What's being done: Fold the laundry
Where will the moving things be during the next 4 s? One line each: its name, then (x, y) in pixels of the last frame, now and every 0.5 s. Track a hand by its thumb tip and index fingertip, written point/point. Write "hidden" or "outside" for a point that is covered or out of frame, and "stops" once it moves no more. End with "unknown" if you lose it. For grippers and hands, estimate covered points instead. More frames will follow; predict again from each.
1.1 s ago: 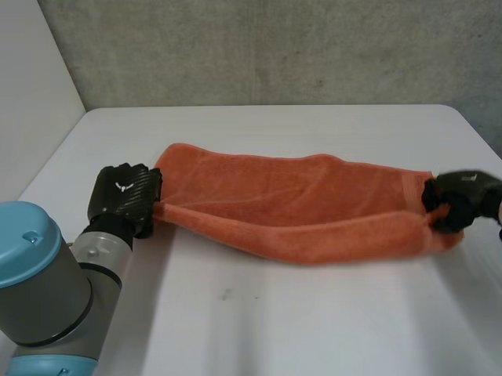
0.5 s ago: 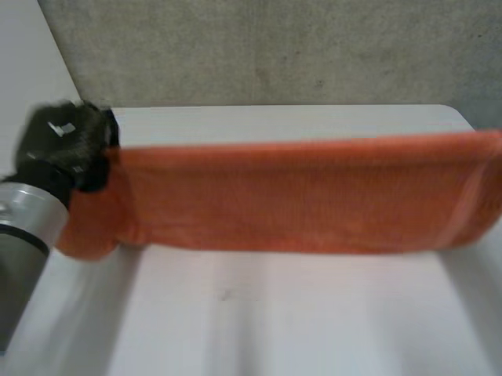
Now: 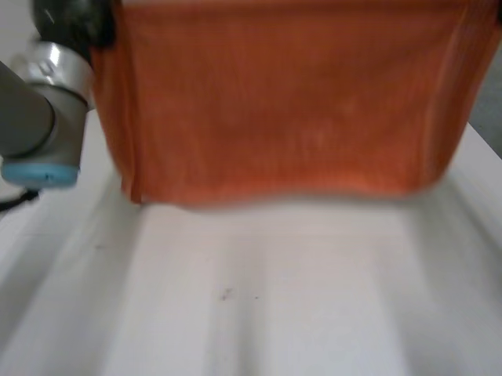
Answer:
orange towel: (289, 98) (262, 125) (260, 199) (265, 196) (267, 195) (269, 193) (270, 199) (271, 204) (272, 210)
left robot hand: (110, 17)/(114, 2) (119, 137)/(122, 130) (142, 231)/(147, 218) (133, 235)/(139, 221) (122, 233)/(126, 220) (111, 232)/(114, 219) (121, 215)/(128, 186) (130, 197)/(141, 152) (139, 180)/(155, 118)
right robot hand: outside (413, 215)/(410, 204) (431, 213)/(429, 202) (454, 213)/(453, 201) (451, 220)/(450, 209) (449, 227)/(447, 217) (443, 216)/(440, 188) (438, 205)/(433, 159) (433, 193)/(426, 129)

